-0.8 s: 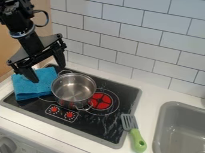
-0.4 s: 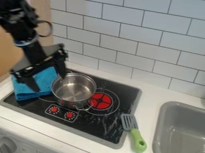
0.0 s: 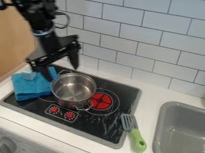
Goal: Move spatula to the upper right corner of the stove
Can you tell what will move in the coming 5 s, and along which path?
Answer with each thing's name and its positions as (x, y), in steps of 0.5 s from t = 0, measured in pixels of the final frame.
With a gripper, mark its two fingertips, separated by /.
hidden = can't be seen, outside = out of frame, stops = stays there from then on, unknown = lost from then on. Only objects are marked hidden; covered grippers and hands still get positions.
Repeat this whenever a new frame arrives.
spatula with green handle and grey blade: (134, 132) (134, 132) (134, 132) (134, 132) (134, 132) (136, 132) (142, 132) (143, 131) (143, 130) (145, 109) (148, 88)
black robot gripper: (51, 81)/(76, 69) (79, 85)/(106, 74) (102, 96)/(131, 87) (119, 118)/(149, 111) (130, 136)/(161, 130) (133, 142)/(159, 138) (138, 141)/(152, 139) (140, 140)/(153, 138) (140, 138)/(153, 137) (144, 117)/(155, 115) (148, 96)/(158, 92)

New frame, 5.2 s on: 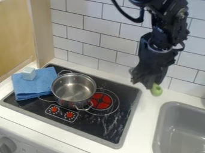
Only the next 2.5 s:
spatula with green handle and grey blade: (145, 81) (134, 76) (127, 77) (124, 79) (121, 81) (119, 82)
black robot gripper: (149, 89)/(157, 85) (139, 84)/(145, 79) (131, 84)/(136, 79) (127, 86)/(132, 81) (123, 88)/(129, 82) (120, 89)/(126, 84)

